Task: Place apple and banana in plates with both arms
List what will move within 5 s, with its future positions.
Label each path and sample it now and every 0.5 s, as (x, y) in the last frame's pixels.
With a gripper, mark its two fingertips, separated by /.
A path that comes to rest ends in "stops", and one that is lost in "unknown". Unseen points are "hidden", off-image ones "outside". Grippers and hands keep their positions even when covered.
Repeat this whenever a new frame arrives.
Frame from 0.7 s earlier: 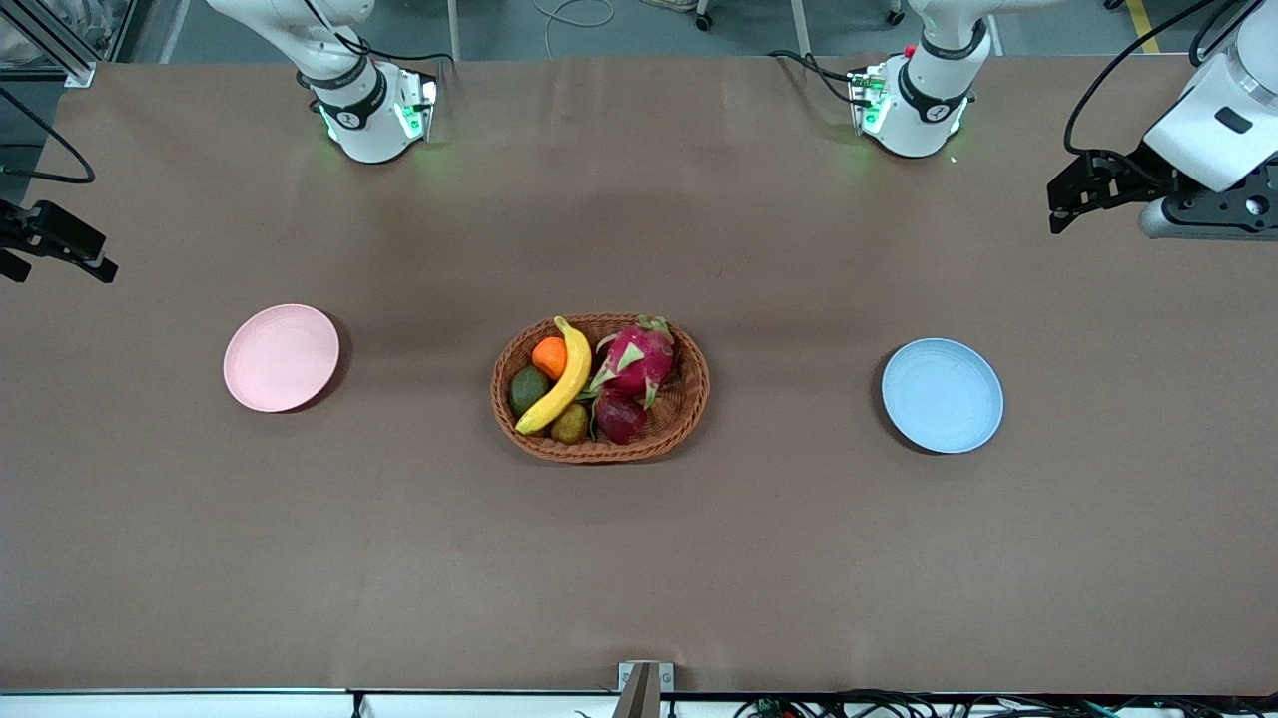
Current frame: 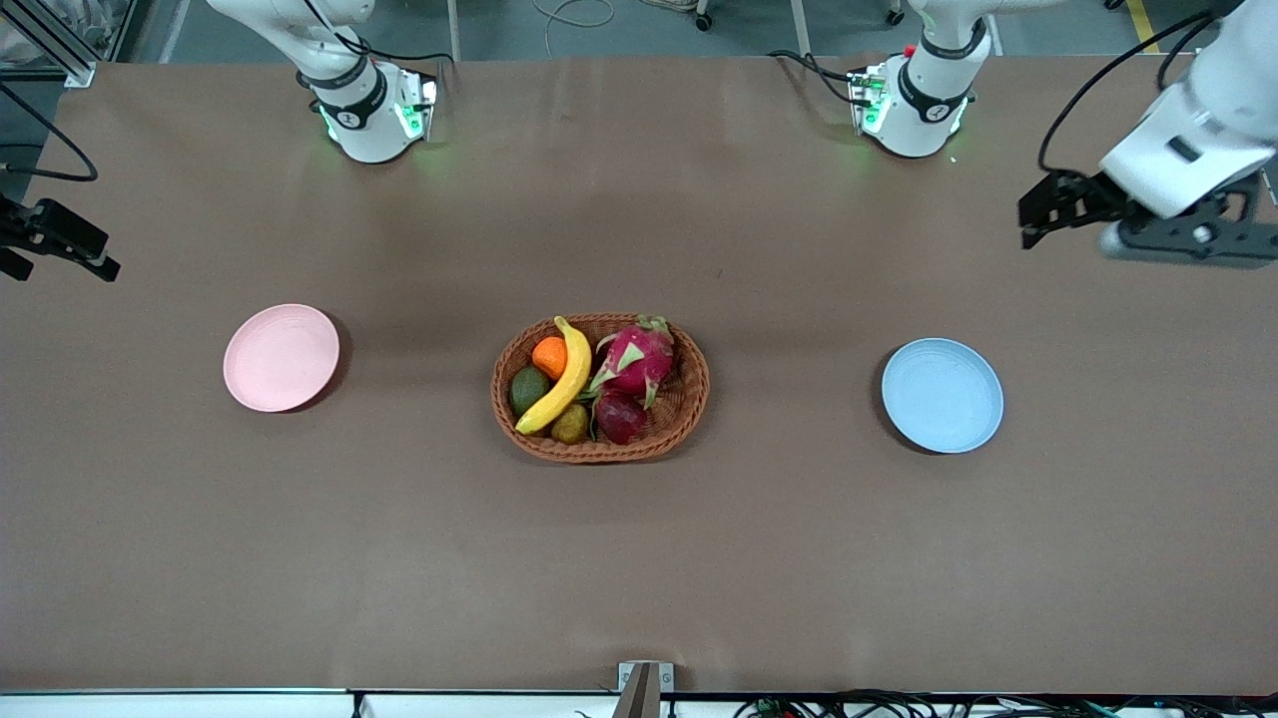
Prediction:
yellow banana: (563, 381) (563, 381) (563, 381) (563, 381) (563, 381) (563, 381) (563, 381) (562, 382) (513, 382) (364, 386) (275, 369)
dark red apple: (621, 417) (621, 417) (621, 417) (621, 417) (621, 417) (621, 417) (621, 417) (620, 417) (622, 421) (703, 422) (859, 404)
robot's left gripper: (1024, 245)/(1111, 252) (848, 338)/(922, 343) (717, 400)/(779, 387) (644, 424)/(695, 402) (622, 430)/(668, 406) (615, 432)/(656, 406) (609, 435)/(648, 409) (606, 438)/(642, 414) (606, 444)/(639, 423) (674, 452)/(710, 426) (871, 434)/(918, 418)
robot's right gripper: (34, 276)/(115, 276) (176, 301)/(247, 300) (404, 349)/(464, 358) (492, 375)/(538, 396) (528, 389)/(567, 409) (537, 386)/(572, 404) (540, 384)/(574, 403) (553, 383)/(575, 395) (535, 387)/(555, 396) (333, 391)/(356, 397) (263, 367)/(284, 369)

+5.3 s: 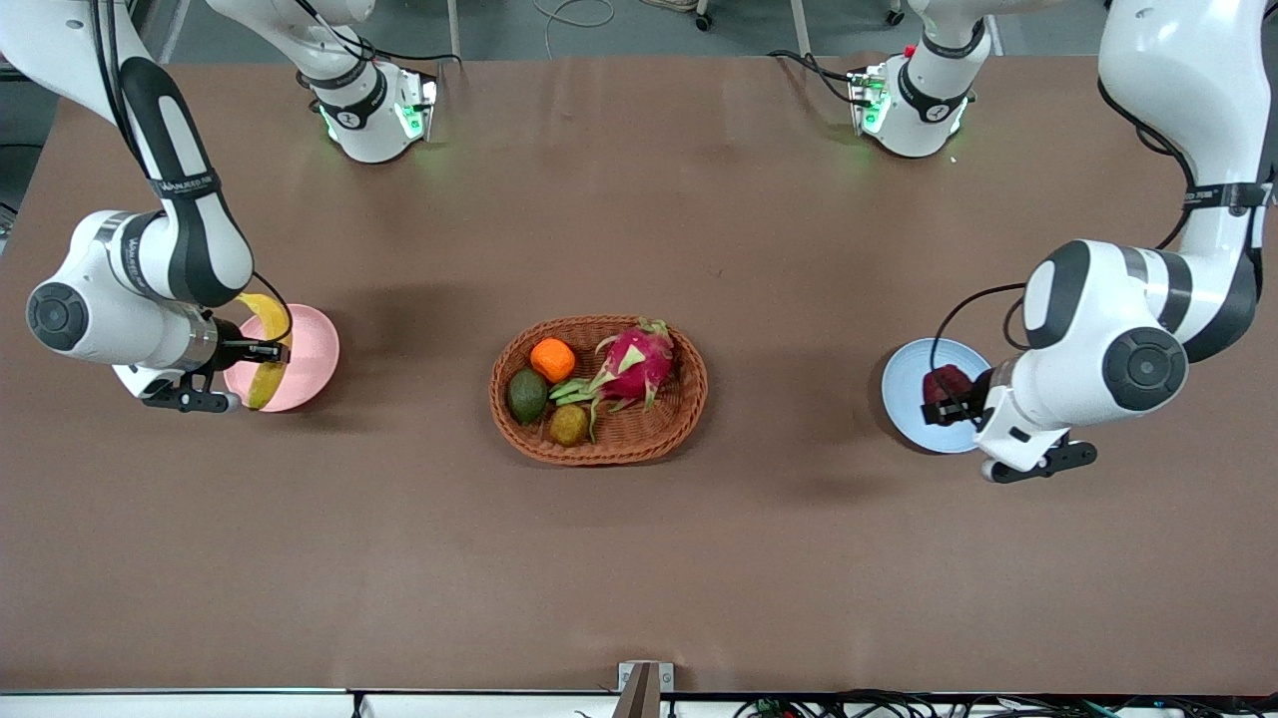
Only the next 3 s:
yellow banana: (268, 351) (294, 355) (307, 361) stops
dark red apple: (946, 389) (941, 385) (946, 391) (934, 393) (922, 395) stops
robot's left gripper: (932, 414)/(980, 403) (925, 405)/(969, 397) (931, 409)/(975, 402) (939, 421)/(995, 410) (1010, 410)/(1082, 396) (1059, 323)/(1145, 312) (1057, 214)/(1148, 214)
robot's right gripper: (266, 352)/(287, 353) (264, 353)/(296, 356) (156, 340)/(217, 344) (40, 312)/(118, 315) (7, 314)/(90, 317) (12, 312)/(94, 316) (36, 260)/(113, 266)

